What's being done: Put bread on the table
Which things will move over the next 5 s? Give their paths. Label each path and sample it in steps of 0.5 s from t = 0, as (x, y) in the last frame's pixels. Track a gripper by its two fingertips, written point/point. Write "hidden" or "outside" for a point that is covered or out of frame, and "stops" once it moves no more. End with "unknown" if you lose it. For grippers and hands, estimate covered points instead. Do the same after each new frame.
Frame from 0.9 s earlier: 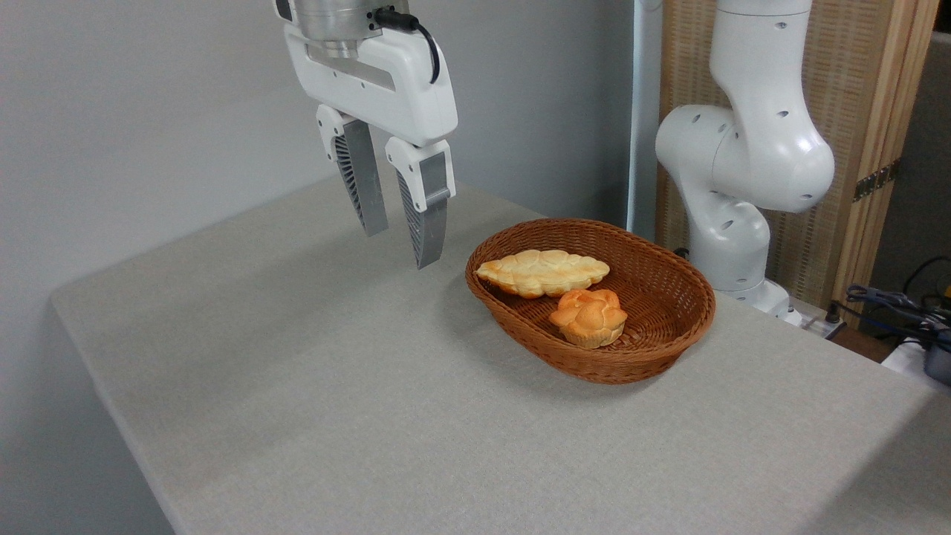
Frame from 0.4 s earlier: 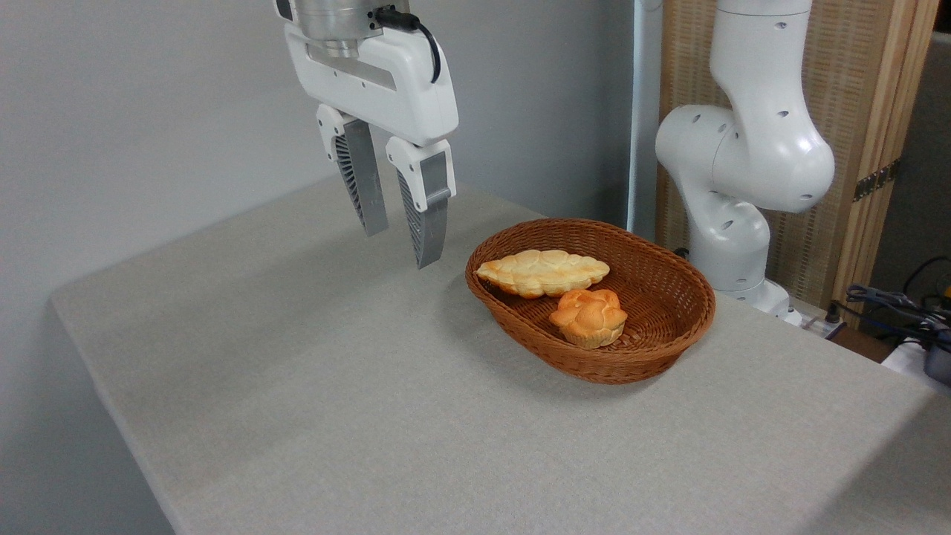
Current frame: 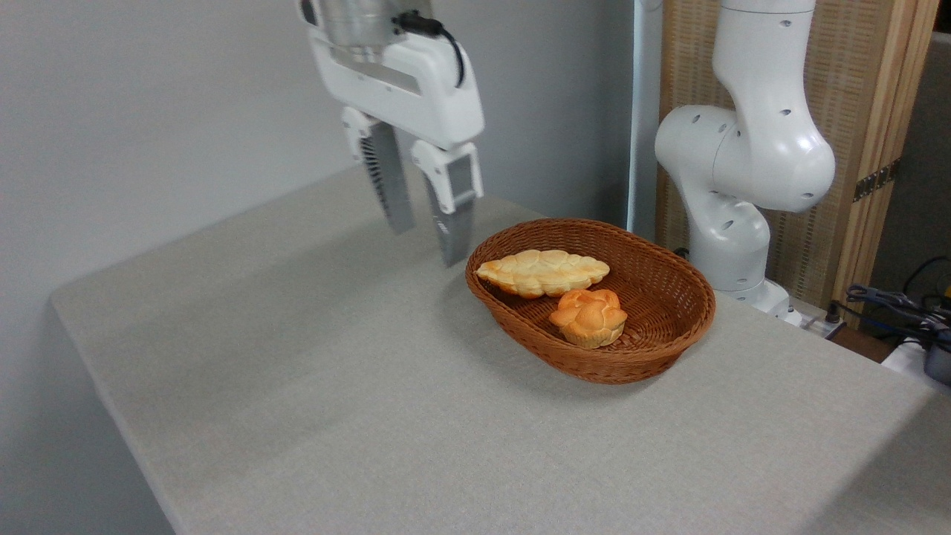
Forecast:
orange muffin-shaped bread: (588, 318) (588, 318) (587, 320) (585, 320) (584, 320) (586, 321) (588, 322) (587, 310) (546, 278) (437, 303) (384, 357)
robot gripper: (401, 232)/(453, 263) (541, 266)/(587, 303) (578, 299)/(621, 336) (571, 301)/(611, 338) (573, 307)/(611, 343) (577, 315)/(607, 344) (582, 321)/(599, 339) (579, 308)/(596, 325) (539, 273)/(555, 291) (430, 300)/(445, 319) (379, 344)/(392, 363)

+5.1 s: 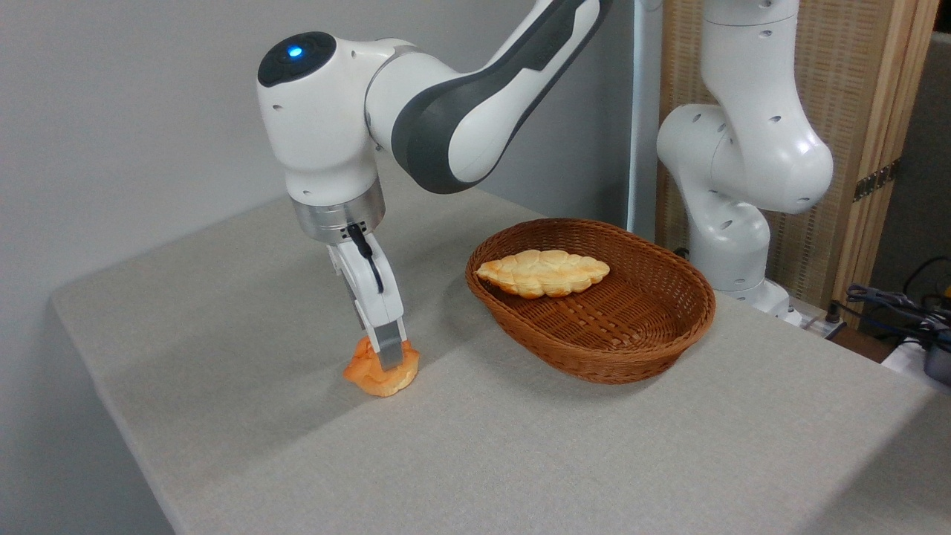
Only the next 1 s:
robot gripper: (377, 349)/(391, 369) (324, 282)/(357, 327) (352, 250)/(397, 281)

